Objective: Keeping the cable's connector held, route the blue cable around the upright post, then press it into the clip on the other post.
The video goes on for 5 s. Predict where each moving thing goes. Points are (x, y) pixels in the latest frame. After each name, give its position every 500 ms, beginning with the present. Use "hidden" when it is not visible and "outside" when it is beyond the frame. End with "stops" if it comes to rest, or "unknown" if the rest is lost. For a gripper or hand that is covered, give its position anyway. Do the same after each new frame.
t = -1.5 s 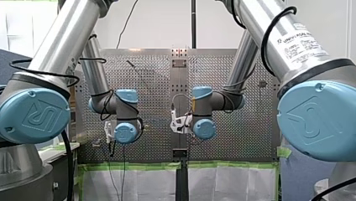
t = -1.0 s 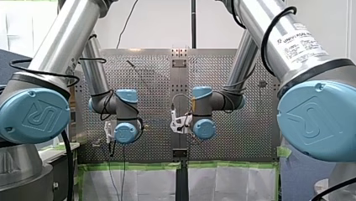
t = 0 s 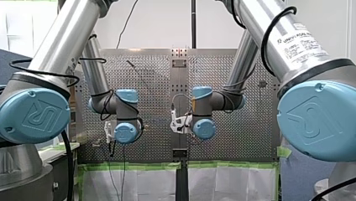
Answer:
blue cable with connector: (125, 157) (125, 157) (125, 157) (125, 157) (125, 157) (125, 157) (122, 166) (121, 169) (121, 169) (123, 164) (125, 152)
robot's left gripper: (140, 123) (140, 123) (140, 123) (140, 123) (140, 123) (140, 123) (137, 135) (136, 137) (136, 137) (142, 133) (141, 122)
robot's right gripper: (191, 118) (191, 118) (191, 118) (191, 118) (191, 118) (191, 118) (193, 135) (194, 143) (194, 143) (199, 133) (192, 115)

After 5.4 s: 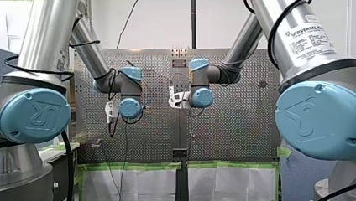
blue cable with connector: (127, 143) (127, 132) (125, 121) (122, 116) (119, 111) (117, 107) (109, 109) (102, 111) (98, 112) (99, 115) (103, 118)
robot's left gripper: (139, 106) (138, 89) (135, 68) (131, 47) (133, 36) (128, 35) (123, 42) (115, 48) (116, 54) (117, 59) (120, 70)
robot's right gripper: (186, 100) (183, 82) (178, 73) (175, 63) (172, 50) (170, 48) (167, 56) (167, 60) (167, 62) (167, 64) (166, 71)

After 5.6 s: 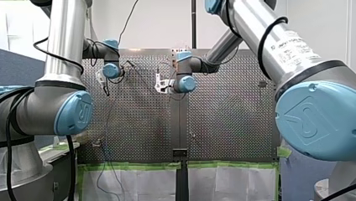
blue cable with connector: (108, 122) (114, 126) (121, 130) (125, 130) (129, 128) (134, 128) (134, 127) (132, 125) (131, 124) (130, 122) (132, 120)
robot's right gripper: (168, 88) (170, 101) (174, 109) (177, 123) (180, 143) (186, 161) (194, 178) (200, 186) (203, 175) (205, 160) (207, 149)

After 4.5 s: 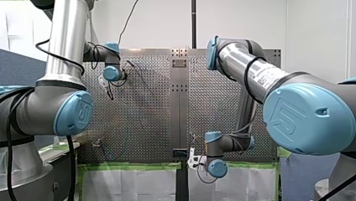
robot's left gripper: (125, 74) (124, 74) (126, 77) (127, 77) (125, 80) (125, 80) (124, 82) (119, 79) (114, 76) (117, 73) (116, 70)
robot's right gripper: (205, 160) (207, 149) (210, 149) stops

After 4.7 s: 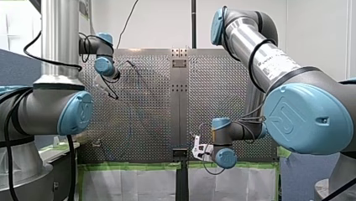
robot's left gripper: (117, 74) (118, 68) (120, 57) (123, 44) (122, 41) (119, 46) (122, 52) stops

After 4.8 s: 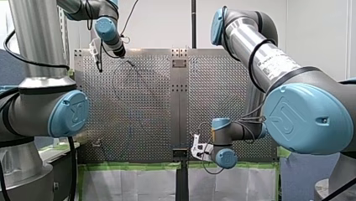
robot's left gripper: (123, 52) (124, 52) (125, 57) (134, 54) (143, 58) (145, 67) (146, 67) (146, 75) (144, 73) (141, 75) (140, 77)

